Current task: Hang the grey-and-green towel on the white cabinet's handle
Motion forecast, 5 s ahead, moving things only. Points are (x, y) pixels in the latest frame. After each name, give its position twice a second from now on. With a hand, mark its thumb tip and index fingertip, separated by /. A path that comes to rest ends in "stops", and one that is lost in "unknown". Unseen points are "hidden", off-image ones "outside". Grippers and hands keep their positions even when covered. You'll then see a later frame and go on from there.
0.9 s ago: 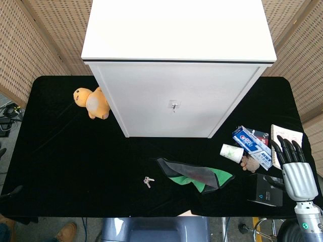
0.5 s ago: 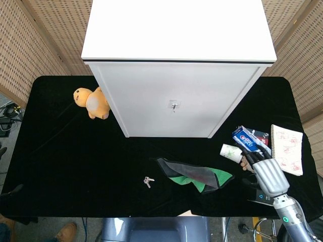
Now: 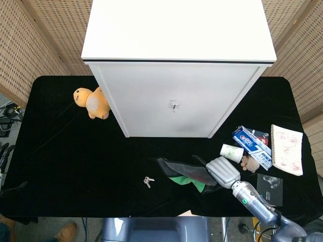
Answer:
grey-and-green towel: (196, 175) (196, 175) (196, 175) (197, 175) (194, 169) (195, 164) (196, 159) (196, 151) (197, 151) (199, 150) (195, 148)
right robot hand: (202, 193)/(192, 156) (190, 187)/(175, 159) (190, 185)/(177, 162) (188, 181)/(180, 165) (189, 175)/(184, 160) (194, 171)/(192, 155) (198, 166)/(198, 149) (199, 161)/(201, 142) (200, 161)/(202, 142) (203, 160)/(205, 141) (206, 166)/(209, 142)

